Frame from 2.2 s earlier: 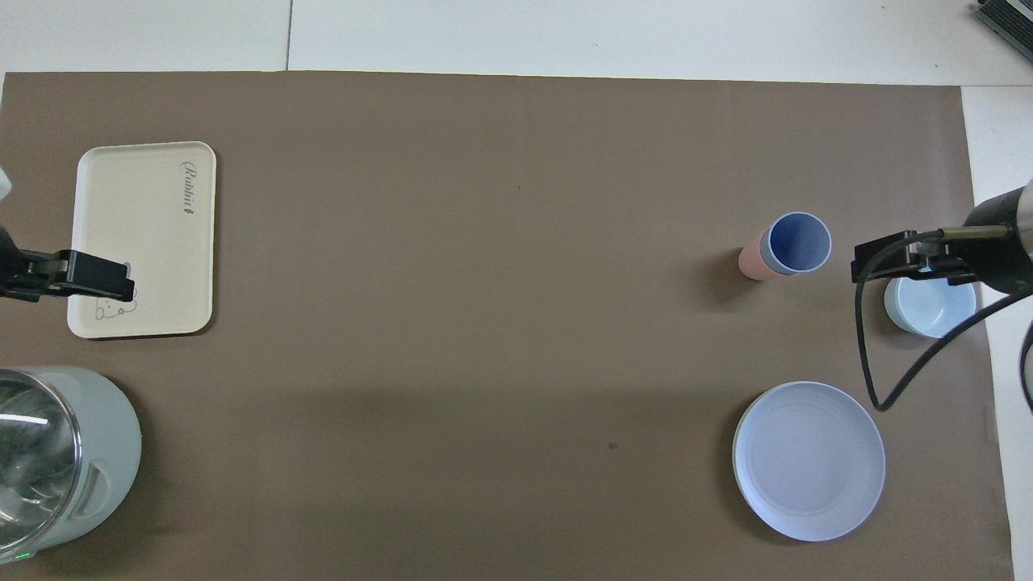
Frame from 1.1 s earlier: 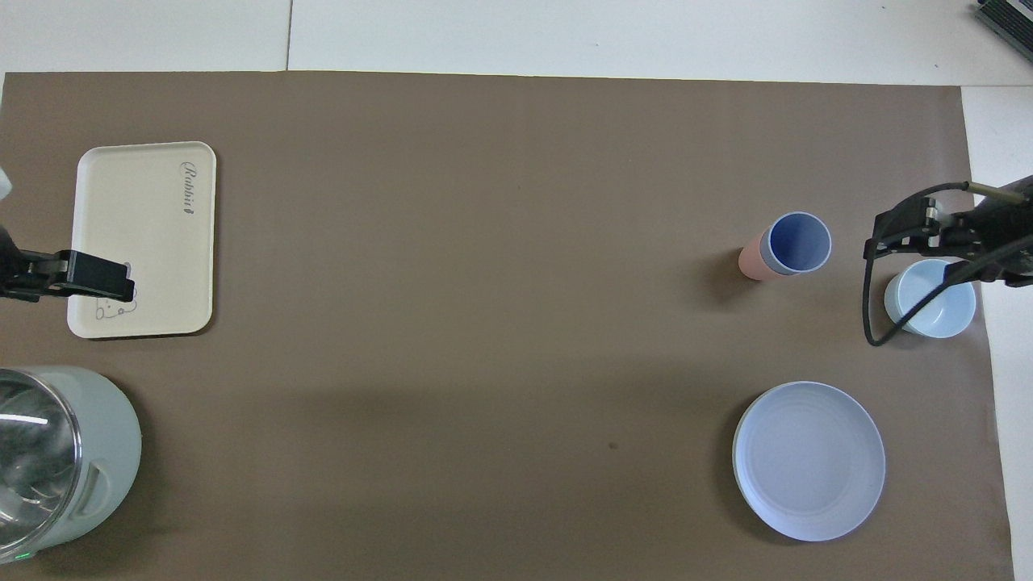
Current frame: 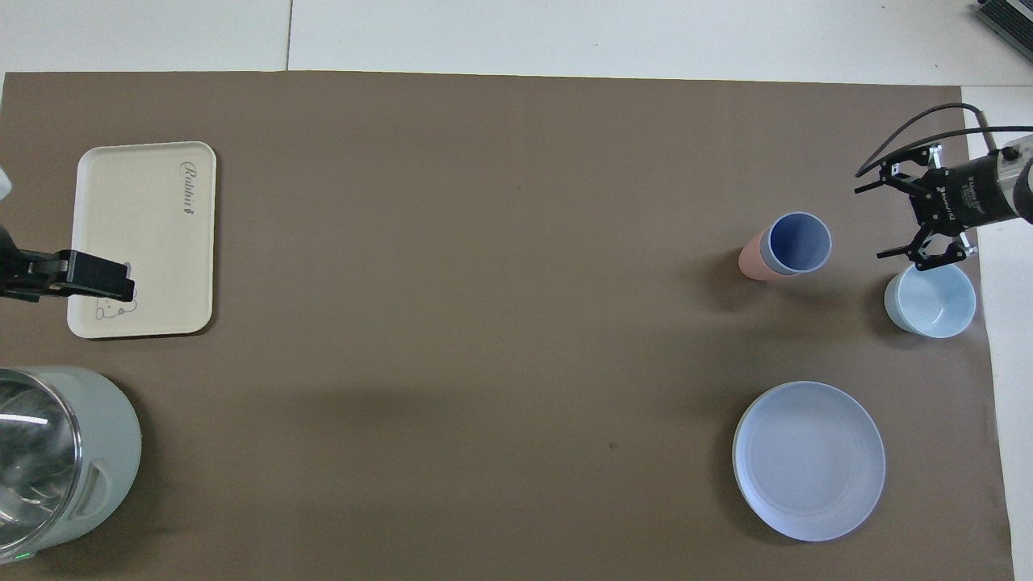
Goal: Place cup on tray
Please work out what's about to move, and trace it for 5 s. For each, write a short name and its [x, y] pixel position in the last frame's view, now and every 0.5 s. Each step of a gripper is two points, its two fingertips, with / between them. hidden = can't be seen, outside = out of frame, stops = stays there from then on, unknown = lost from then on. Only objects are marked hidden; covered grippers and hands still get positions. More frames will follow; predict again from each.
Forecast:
blue cup: [788, 247] [788, 247] [788, 247] [786, 249] [784, 251] [778, 252] [758, 244] [705, 243] [627, 271] [575, 292] [555, 295]
pink cup: [776, 252] [776, 252] [776, 252] [775, 253] [772, 254] [769, 255] [755, 249] [708, 247] [635, 271] [586, 290] [570, 294]
robot's left gripper: [124, 290]/[35, 291] [124, 290]/[35, 291] [124, 290]/[35, 291] [124, 290]/[35, 291] [124, 290]/[35, 291] [124, 290]/[35, 291] [124, 290]/[35, 291] [157, 282]/[71, 289] [373, 246]/[308, 287] [525, 289]/[464, 332] [544, 292]/[492, 330]
robot's right gripper: [880, 251]/[859, 192] [839, 269]/[823, 214] [812, 279]/[797, 225] [791, 289]/[778, 235] [780, 290]/[768, 235] [755, 287]/[746, 232] [750, 282]/[741, 236] [693, 279]/[684, 229] [626, 308]/[609, 255] [594, 325]/[576, 267] [568, 326]/[553, 267]

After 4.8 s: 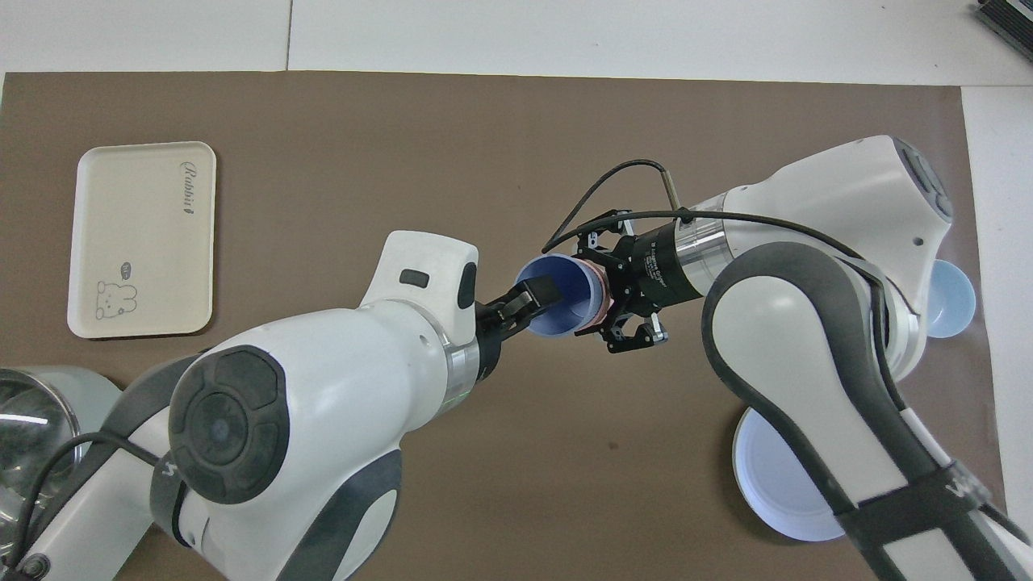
blue cup: [560, 295] [550, 295] [553, 284] [494, 261] [358, 241] [181, 234] [132, 242] [129, 252] stops
pink cup: [573, 294] [566, 294] [566, 286] [583, 280] [670, 245] [740, 258] [757, 255] [777, 253] [785, 258] [791, 259] [801, 262]
robot's left gripper: [545, 296]/[486, 337] [535, 296]/[512, 314] [523, 299]/[519, 303] [459, 279]/[455, 283] [312, 254]/[308, 257] [137, 237]/[133, 239] [80, 243]/[76, 245] [97, 252]/[83, 256] [91, 230]/[28, 237] [191, 252]/[119, 249] [207, 284]/[129, 277]
robot's right gripper: [579, 327]/[563, 268] [569, 326]/[555, 267] [572, 319]/[559, 259] [576, 316]/[563, 257] [664, 279]/[662, 222] [726, 292]/[721, 240] [742, 285]/[735, 238] [764, 280]/[758, 233] [772, 285]/[764, 237] [784, 291]/[774, 237] [814, 289]/[801, 236]

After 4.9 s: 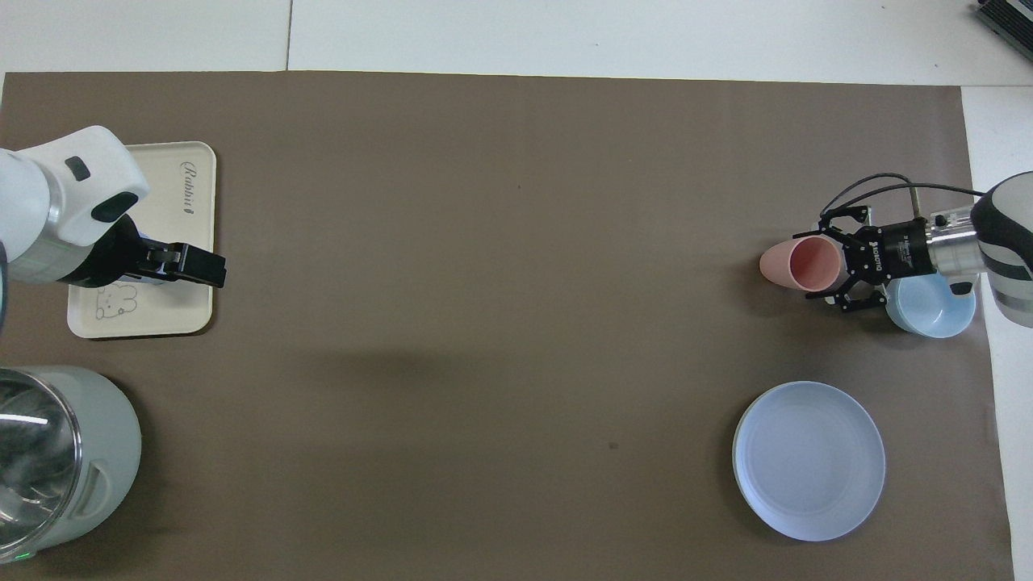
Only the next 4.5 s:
robot's left gripper: [216, 278]/[140, 270] [176, 288]/[93, 282] [142, 310]/[55, 303] [130, 316]/[41, 310] [119, 310]/[27, 309] [117, 310]/[25, 311] [127, 318]/[36, 318] [127, 319]/[37, 319] [127, 306]/[36, 306] [123, 301]/[33, 297]
robot's right gripper: [807, 292]/[795, 238] [845, 274]/[826, 223] [877, 258]/[828, 222] [868, 244]/[799, 227] [913, 234]/[831, 221] [941, 248]/[854, 237] [954, 275]/[865, 268] [949, 275]/[861, 268] [948, 287]/[860, 280] [950, 290]/[861, 283]

